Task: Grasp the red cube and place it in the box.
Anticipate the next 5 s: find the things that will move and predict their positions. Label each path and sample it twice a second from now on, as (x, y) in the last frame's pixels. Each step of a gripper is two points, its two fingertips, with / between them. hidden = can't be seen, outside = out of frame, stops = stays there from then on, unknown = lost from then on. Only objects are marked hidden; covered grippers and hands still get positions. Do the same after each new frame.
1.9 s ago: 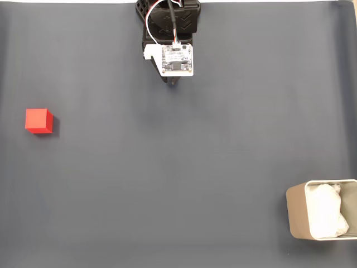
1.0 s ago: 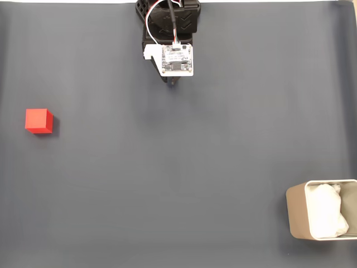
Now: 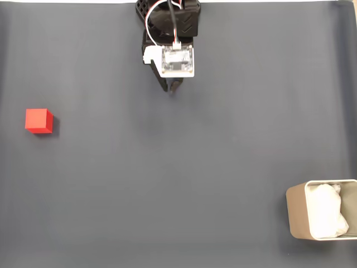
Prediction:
black robot gripper: (166, 92)/(172, 94) (168, 97)/(176, 98) (144, 99)/(151, 102) (117, 100)/(123, 104) (80, 96)/(85, 101) (45, 91)/(50, 99) (23, 89)/(39, 111) (15, 93)/(41, 122) (21, 95)/(51, 126) (30, 96)/(63, 128) (35, 102)/(70, 134)

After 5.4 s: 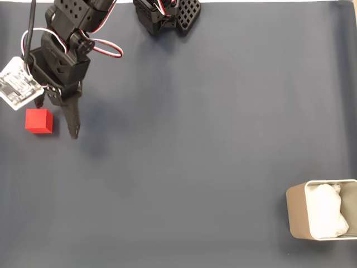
red cube: (39, 121) (40, 124) (40, 128) (40, 131) (40, 134) (39, 135) (37, 136) (39, 138) (48, 155) (97, 178) (171, 190)
black robot gripper: (38, 108)/(75, 139) (36, 113)/(73, 144) (34, 118)/(71, 149) (32, 122)/(69, 154) (31, 125)/(65, 156) (32, 127)/(50, 147) (32, 128)/(49, 146) (34, 131)/(52, 148) (42, 149)/(64, 164) (87, 175)/(114, 184) (157, 189)/(188, 191)

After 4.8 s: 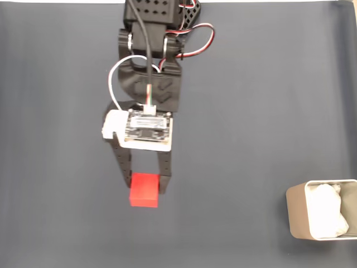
red cube: (144, 190) (212, 189) (280, 189) (337, 189) (351, 194) (346, 201) (340, 207) (339, 209) (338, 211) (330, 208) (320, 204)
black robot gripper: (131, 188)/(162, 193) (197, 191)/(227, 187) (264, 193)/(292, 181) (322, 196)/(347, 177) (338, 201)/(356, 181) (333, 208)/(356, 189) (326, 214)/(350, 195) (324, 216)/(349, 197) (323, 218)/(348, 199) (327, 220)/(351, 196) (332, 222)/(355, 191)

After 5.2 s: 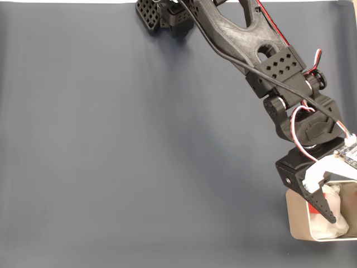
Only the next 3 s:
black robot gripper: (334, 223)/(356, 188) (336, 224)/(356, 190) (336, 224)/(356, 197) (242, 249)/(252, 244) (210, 203)/(217, 203) (189, 146)/(195, 147) (168, 90)/(174, 92)

